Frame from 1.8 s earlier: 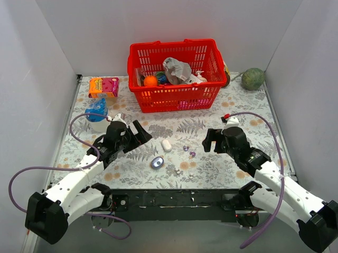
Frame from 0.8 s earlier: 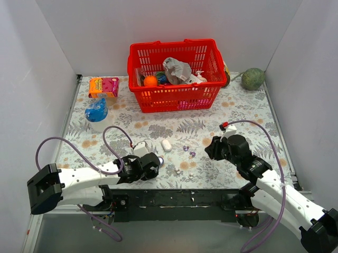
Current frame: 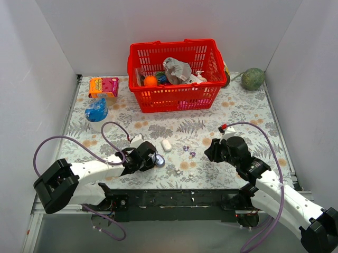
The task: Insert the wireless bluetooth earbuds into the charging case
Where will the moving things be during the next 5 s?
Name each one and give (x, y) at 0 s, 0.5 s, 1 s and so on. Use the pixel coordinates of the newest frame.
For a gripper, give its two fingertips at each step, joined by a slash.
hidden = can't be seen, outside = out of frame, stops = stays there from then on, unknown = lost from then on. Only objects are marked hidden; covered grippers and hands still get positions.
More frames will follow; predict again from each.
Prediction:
robot's left gripper: (152, 164)/(153, 164) (144, 161)/(152, 158) (149, 164)/(150, 164) (157, 164)/(158, 163) (150, 165)/(159, 162) (148, 159)/(167, 162) (152, 155)/(169, 163) (152, 155)/(168, 164) (155, 155)/(169, 163) stops

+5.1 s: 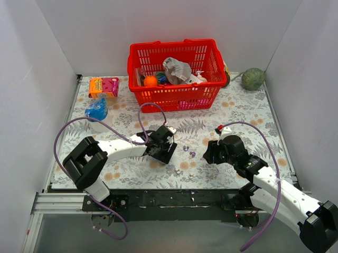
robot's left gripper: (157, 156)/(168, 161) (159, 151)/(170, 156) (168, 152)/(176, 163) (169, 145)/(177, 157) stops
robot's right gripper: (204, 155)/(212, 153) (199, 152)/(210, 149) (186, 141)/(199, 136) (174, 148)/(188, 139) (170, 153)/(183, 144) (170, 153)/(182, 144) (170, 152)/(183, 144) (171, 150)/(184, 142) (175, 145)/(187, 138) (172, 144)/(179, 141) (173, 147)/(177, 144)

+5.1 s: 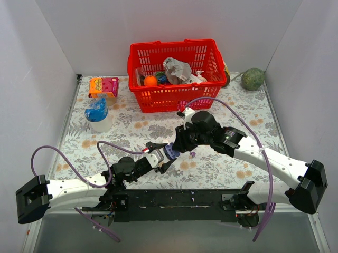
purple-blue charging case: (172, 151) (172, 150) (176, 147) (184, 143) (181, 145) (177, 150) (176, 149) (175, 150) (174, 150) (174, 149) (169, 148)
robot's left gripper: (168, 145)/(176, 158) (168, 145)/(177, 157) (159, 139)/(175, 153) (173, 147)/(178, 162) (178, 149)/(180, 162) (178, 145)/(181, 157) (179, 145)/(181, 157) (179, 148)/(181, 157) (179, 150)/(180, 158) (179, 152)/(180, 157) (176, 149)/(178, 155)
robot's right gripper: (172, 147)/(177, 144) (175, 146)/(175, 146) (183, 130)/(183, 130) (186, 135)/(186, 135) (183, 137)/(183, 137) (177, 142)/(177, 142) (176, 142)/(176, 142) (175, 143)/(175, 143) (174, 143)/(174, 143) (174, 142)/(174, 142) (174, 140)/(181, 130)

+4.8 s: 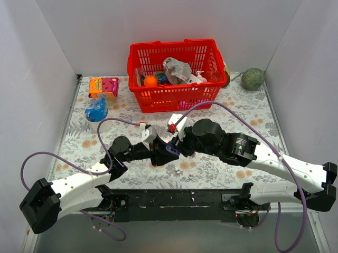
purple-blue charging case: (173, 149) (162, 146) (153, 146) stops
robot's left gripper: (178, 151)/(179, 156) (171, 145)/(172, 151) (160, 146)/(162, 153) stops
robot's right gripper: (172, 145)/(176, 138) (189, 129)/(200, 122) (195, 154)/(207, 152) (200, 153)/(203, 153) (198, 153)/(200, 153) (195, 154)/(196, 154) (193, 152)/(201, 152) (190, 150)/(198, 152) (192, 151)/(197, 154) stops

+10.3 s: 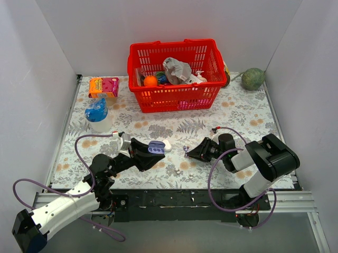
purple-blue charging case: (157, 148) (157, 148) (156, 148) (156, 148) (156, 148) (162, 149) (171, 153) (174, 152) (173, 151) (172, 150) (172, 149)
purple earbud: (187, 154) (186, 155) (186, 155) (188, 150) (191, 140) (193, 134) (196, 141) (182, 154) (177, 153) (175, 152) (175, 151)
robot's left gripper: (163, 149)/(165, 154) (162, 149)/(164, 154) (162, 149)/(164, 154) (162, 149)/(164, 154) (162, 149)/(164, 154) (168, 152)/(169, 157) (177, 156)/(177, 161) (179, 156)/(178, 162) (178, 156)/(177, 162) (178, 153)/(177, 159) (177, 152)/(177, 158)
robot's right gripper: (188, 153)/(190, 154) (188, 152)/(189, 153) (188, 153)/(189, 153) (189, 154)/(189, 154) (193, 138)/(193, 138) (196, 127)/(196, 127) (199, 137)/(199, 137) (182, 151)/(182, 151) (177, 150)/(177, 150) stops

